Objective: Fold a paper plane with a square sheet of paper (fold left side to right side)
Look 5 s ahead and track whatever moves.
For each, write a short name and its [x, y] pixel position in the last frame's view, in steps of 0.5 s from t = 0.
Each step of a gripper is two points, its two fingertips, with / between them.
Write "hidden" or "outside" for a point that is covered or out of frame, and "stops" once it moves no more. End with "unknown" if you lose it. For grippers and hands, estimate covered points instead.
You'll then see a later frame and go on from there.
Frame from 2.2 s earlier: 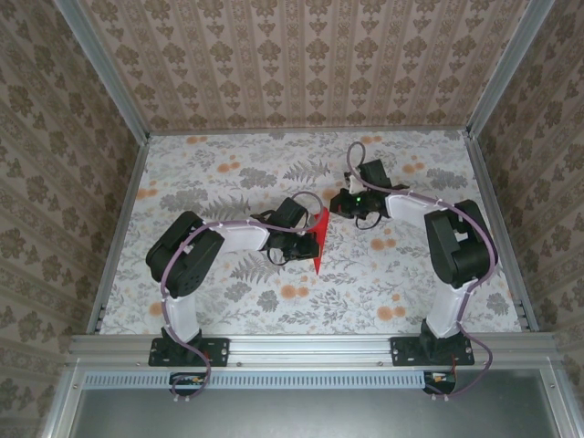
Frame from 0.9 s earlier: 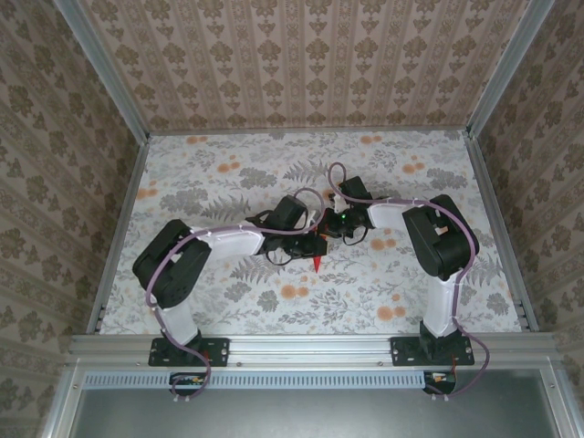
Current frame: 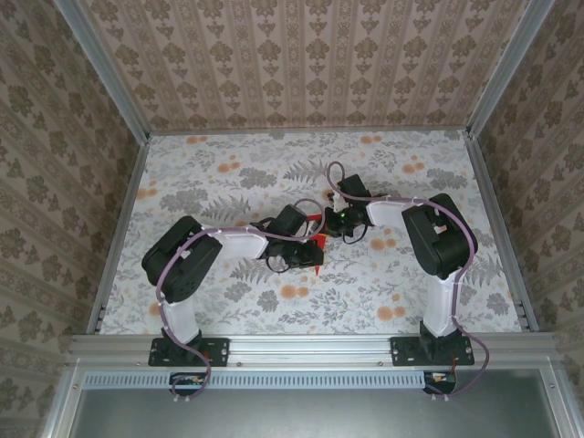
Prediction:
robot's left gripper: [320, 264]/[322, 263] [319, 265]/[321, 265] [317, 271]/[319, 271] [315, 277]/[317, 277] [316, 261]/[319, 260] [315, 265]/[318, 264] [316, 265]/[318, 265] [316, 265]/[318, 265] [316, 265]/[318, 264] [317, 260]/[319, 260] [318, 259]/[319, 259]
robot's right gripper: [318, 232]/[318, 233] [318, 232]/[318, 232] [318, 232]/[319, 232] [318, 232]/[319, 232] [318, 232]/[319, 232] [320, 232]/[320, 232] [319, 245]/[320, 245] [318, 246]/[318, 246] [322, 237]/[322, 237] [323, 229]/[323, 230] [324, 226]/[324, 226]

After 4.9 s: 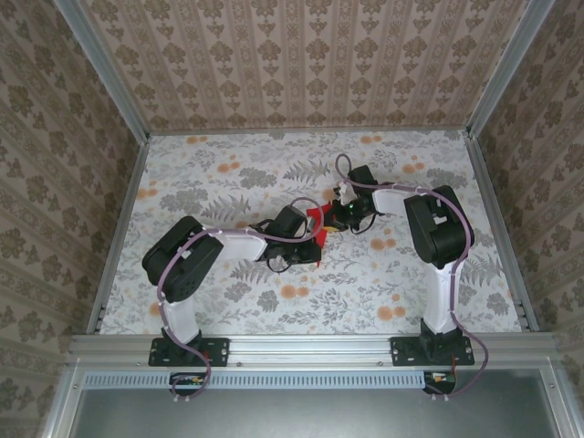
red folded paper plane: [318, 228] [318, 229] [318, 230] [318, 230] [318, 230] [320, 231] [321, 233] [320, 234] [319, 234] [318, 233] [329, 237]
robot's left gripper: [318, 259]/[319, 259] [318, 259]/[319, 259] [318, 260]/[320, 260] [318, 260]/[320, 260] [318, 261]/[319, 260] [318, 261]/[320, 261] [313, 244]/[325, 244] [263, 229]/[280, 227] [256, 232]/[273, 230] [250, 233]/[269, 230] [244, 230]/[266, 226]
robot's right gripper: [324, 226]/[324, 226] [326, 210]/[329, 211] [331, 202]/[334, 203] [322, 210]/[324, 211] [321, 210]/[324, 211] [328, 202]/[330, 203] [346, 187]/[356, 191] [314, 234]/[334, 235] [324, 241]/[327, 241] [316, 228]/[316, 228] [343, 247]/[345, 248]

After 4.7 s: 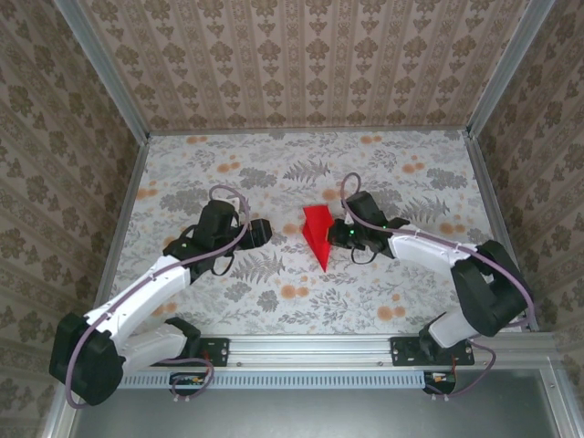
red folded paper plane: [318, 233] [337, 240] [341, 241] [341, 242] [340, 243] [336, 231] [333, 211] [330, 189] stops
robot's left gripper: [246, 231]/[267, 227] [243, 230]/[266, 226] [241, 228]/[265, 224] [238, 227]/[262, 222] [235, 229]/[259, 224] [234, 228]/[261, 224] [230, 224]/[259, 224] [229, 229]/[258, 229] [230, 231]/[260, 231] [230, 231]/[259, 230] [216, 223]/[243, 217]
robot's right gripper: [329, 236]/[329, 237] [344, 247]/[351, 249] [342, 236]/[358, 238] [334, 253]/[348, 254] [337, 254]/[344, 254] [338, 252]/[338, 252] [333, 203]/[333, 203] [331, 202]/[332, 202] [329, 205]/[333, 204] [328, 205]/[334, 205] [332, 198]/[344, 198]

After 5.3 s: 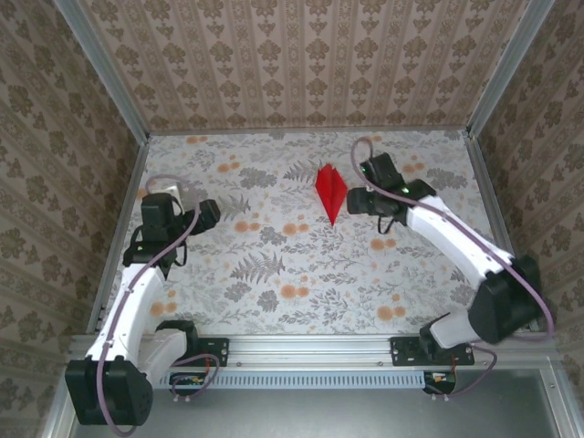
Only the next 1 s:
robot's left gripper: [182, 217]/[211, 206] [161, 224]/[194, 217] [175, 214]/[207, 214]
robot's right gripper: [355, 202]/[378, 201] [402, 220]/[436, 226] [402, 202]/[434, 207]

